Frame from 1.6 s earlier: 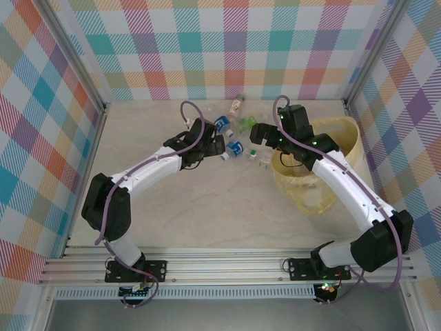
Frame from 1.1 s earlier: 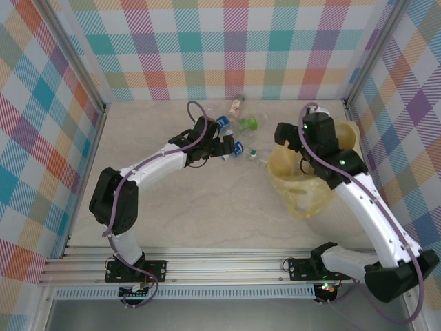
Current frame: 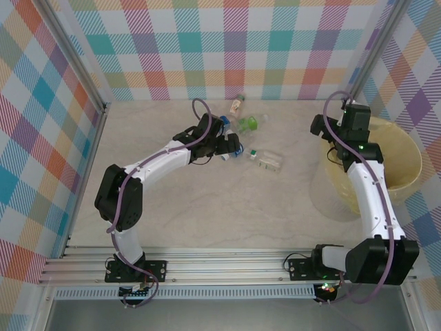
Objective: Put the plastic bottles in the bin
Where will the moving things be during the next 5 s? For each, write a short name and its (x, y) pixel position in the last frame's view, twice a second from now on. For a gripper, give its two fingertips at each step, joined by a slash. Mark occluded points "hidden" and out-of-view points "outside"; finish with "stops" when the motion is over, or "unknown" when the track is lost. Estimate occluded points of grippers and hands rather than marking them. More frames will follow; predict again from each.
blue-label bottle: (238, 146) (239, 145) (239, 144) (240, 144) (239, 137) (243, 126) (255, 126) (267, 132) (281, 135) (316, 121) hidden
robot's left gripper: (211, 147)/(234, 143) (211, 149)/(234, 145) (221, 152)/(235, 156) (223, 155)/(232, 159) (220, 159)/(226, 161) (235, 141)/(241, 143) (254, 148)/(258, 150) (260, 153)/(263, 155) (246, 142)/(261, 150) (224, 131)/(244, 137) (227, 132)/(248, 137)
robot's right gripper: (320, 122)/(347, 131) (303, 115)/(329, 118) (277, 131)/(301, 132) (280, 131)/(304, 131) (278, 131)/(301, 134) (262, 122)/(276, 132) (258, 115)/(271, 125) (265, 116)/(274, 122) (277, 116)/(289, 121) (328, 100)/(348, 102) (384, 118)/(407, 124)

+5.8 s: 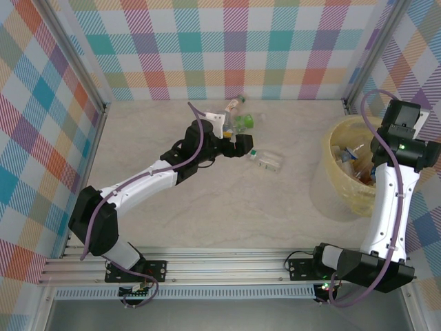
clear bottle with white label: (265, 159) (265, 159) (265, 159) (265, 159) (265, 159) (264, 158) (265, 143) (284, 107) (337, 104) (365, 119) (357, 141)
robot's left gripper: (231, 135)/(251, 138) (226, 135)/(248, 137) (207, 138)/(230, 135) (194, 144)/(217, 137) (183, 150)/(206, 141) (182, 152)/(205, 143) (184, 153)/(206, 144) (184, 153)/(207, 143) (186, 152)/(208, 143) stops
robot's right gripper: (395, 142)/(430, 151) (362, 126)/(397, 138) (287, 109)/(314, 111) (250, 139)/(271, 133) (259, 164)/(275, 150) (261, 167)/(271, 157) (260, 154)/(268, 147) (272, 117)/(285, 111) (332, 108)/(348, 110) (359, 123)/(375, 129) (343, 131)/(367, 140)

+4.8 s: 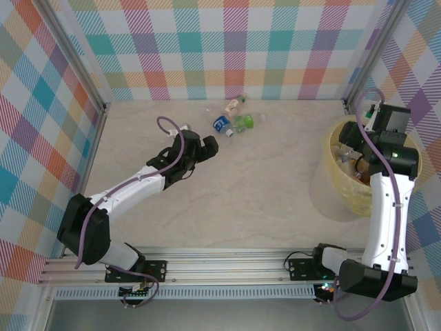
blue-label bottle: (220, 122) (220, 122) (220, 122) (220, 122) (220, 122) (220, 122) hidden hidden hidden (220, 130) (234, 130)
clear bottle with white label: (359, 131) (356, 152) (358, 157) hidden (359, 157) stops
robot's left gripper: (189, 152)/(210, 142) (189, 152)/(211, 142) (192, 153)/(213, 143) (198, 147)/(220, 138) (205, 136)/(224, 126) (209, 131)/(227, 122) (209, 131)/(223, 123) (209, 132)/(219, 128) (203, 154)/(213, 151) (217, 144)/(225, 145) (232, 146)/(236, 149)
robot's right gripper: (349, 131)/(368, 138) (341, 129)/(368, 140) (331, 122)/(359, 131) (278, 123)/(298, 119) (259, 129)/(281, 129) (260, 129)/(282, 130) (260, 130)/(282, 131) (256, 129)/(278, 130) (256, 127)/(278, 130) (248, 118)/(265, 122) (234, 119)/(247, 123)

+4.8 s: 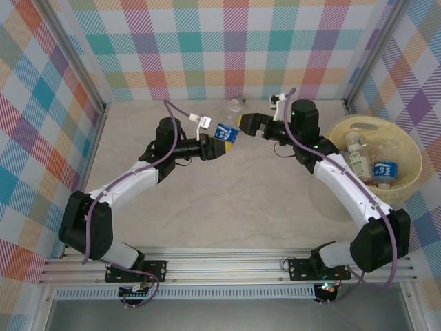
blue-label bottle: (228, 128) (243, 132) (249, 132) (295, 126) (341, 120) hidden hidden hidden hidden hidden hidden
robot's left gripper: (227, 143)/(231, 145) (241, 147)/(245, 151) (243, 143)/(250, 150) (237, 138)/(247, 145) (234, 140)/(247, 144) (233, 141)/(248, 142) (239, 141)/(254, 140) (240, 145)/(255, 142) stops
robot's right gripper: (238, 120)/(254, 122) (233, 116)/(242, 118) (240, 115)/(249, 117) (271, 108)/(286, 107) (337, 96)/(358, 99) (374, 113)/(397, 117) (377, 138)/(399, 147) (384, 142)/(419, 155) (403, 144)/(439, 157) (358, 135)/(389, 150) (336, 142)/(362, 158)

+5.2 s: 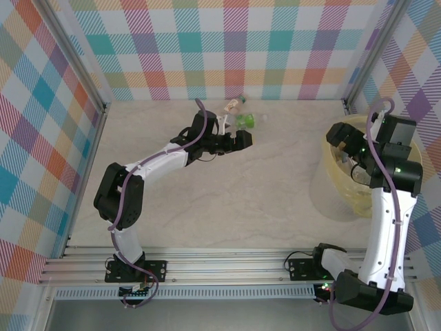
green-label bottle: (248, 121) (248, 121) (248, 121) (248, 124) (248, 128) (247, 133) (247, 134) (246, 134) (249, 133) (260, 93) (324, 99)
robot's left gripper: (236, 146)/(252, 141) (217, 145)/(236, 138) (190, 156)/(211, 146) (183, 160)/(204, 149) (181, 160)/(202, 149) (190, 159)/(210, 148) (193, 157)/(212, 147) (192, 157)/(212, 147) (193, 157)/(212, 147) (195, 157)/(214, 147) (198, 156)/(216, 145)
robot's right gripper: (334, 132)/(359, 147) (269, 118)/(289, 121) (236, 123)/(257, 121) (228, 118)/(246, 110) (227, 125)/(244, 118) (233, 141)/(253, 138) (236, 124)/(256, 131) (238, 131)/(256, 138) (245, 134)/(256, 138) (253, 101)/(266, 100) (320, 105)/(335, 106)

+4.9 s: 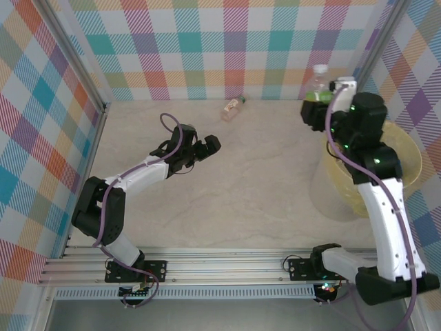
green-label bottle: (317, 94) (354, 121) (346, 154) hidden hidden hidden hidden hidden hidden hidden (345, 153)
peach-label bottle with green cap: (232, 108) (232, 108) (232, 108) (232, 108) (232, 108) (233, 107) (234, 107) (235, 107) (237, 107) (231, 123) (234, 120)
robot's left gripper: (198, 155)/(216, 144) (199, 157)/(217, 146) (201, 154)/(219, 143) (204, 150)/(223, 140) (212, 131)/(232, 126) (213, 117)/(234, 118) (210, 115)/(229, 119) (217, 110)/(233, 114) (224, 112)/(234, 114) (215, 129)/(226, 129) (219, 134)/(226, 130)
robot's right gripper: (305, 101)/(320, 100) (345, 124)/(359, 128) (344, 130)/(372, 140) (335, 129)/(360, 142) (303, 121)/(323, 123) (267, 124)/(284, 122) (266, 121)/(285, 118) (266, 118)/(286, 115) (266, 117)/(287, 114) (267, 113)/(287, 117) (260, 115)/(274, 129)

